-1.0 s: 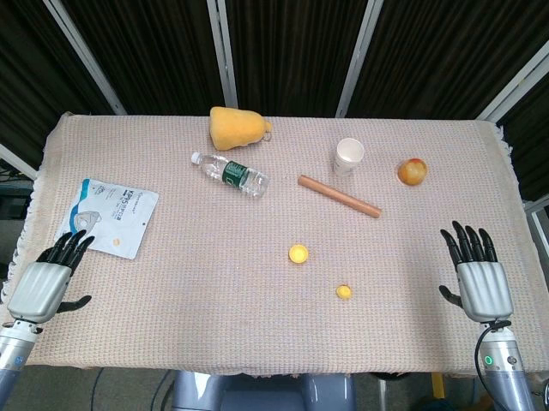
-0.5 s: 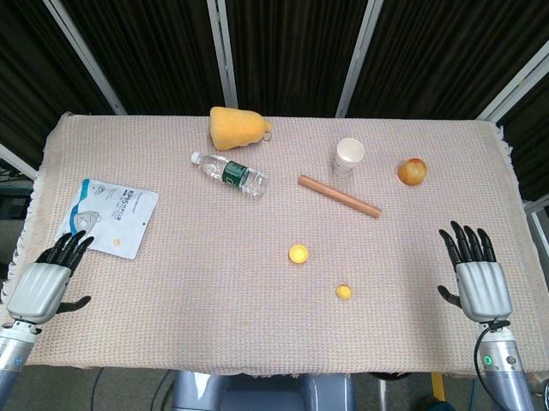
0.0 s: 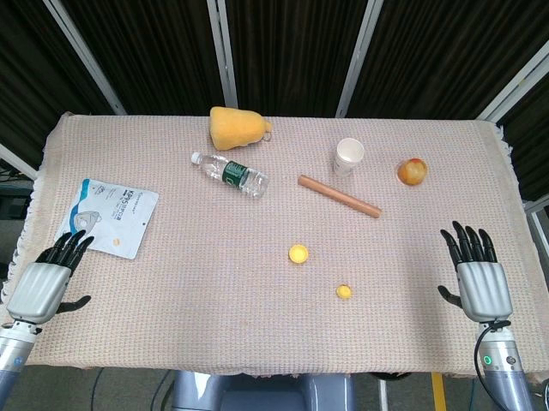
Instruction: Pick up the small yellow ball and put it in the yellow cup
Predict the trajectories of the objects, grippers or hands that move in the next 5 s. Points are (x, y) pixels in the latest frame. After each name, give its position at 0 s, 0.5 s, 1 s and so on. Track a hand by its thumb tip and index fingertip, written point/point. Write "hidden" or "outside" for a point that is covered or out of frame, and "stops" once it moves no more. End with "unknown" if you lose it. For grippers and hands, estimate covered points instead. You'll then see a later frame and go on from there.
small yellow ball: (344, 292) (344, 292) (344, 292) (344, 292) (343, 292) (344, 289) (346, 287) (342, 279) (319, 267) (301, 262) (296, 258)
left robot hand: (89, 297)/(93, 237) (91, 295)/(94, 235) (92, 294)/(95, 234) (92, 293)/(95, 233) (92, 292)/(95, 233) (93, 293)/(97, 233) (93, 294)/(97, 234) (93, 294)/(98, 234) (80, 288)/(83, 228) (77, 287)/(78, 227) (81, 290)/(82, 230)
right robot hand: (439, 287)/(442, 230) (425, 291)/(424, 234) (377, 299)/(374, 248) (351, 305)/(347, 264) (342, 305)/(339, 272) (341, 299)/(339, 277) (343, 295)/(343, 279) (339, 287)/(339, 271) (317, 275)/(316, 259) (300, 270)/(298, 254) (295, 265)/(293, 250)

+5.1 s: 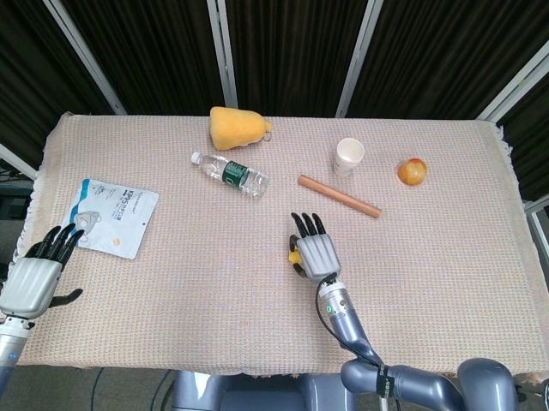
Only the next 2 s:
right robot hand: (295, 265)/(293, 249) (296, 262)/(293, 247) (294, 263)/(292, 248) (297, 265)/(291, 243) (309, 266)/(296, 231)

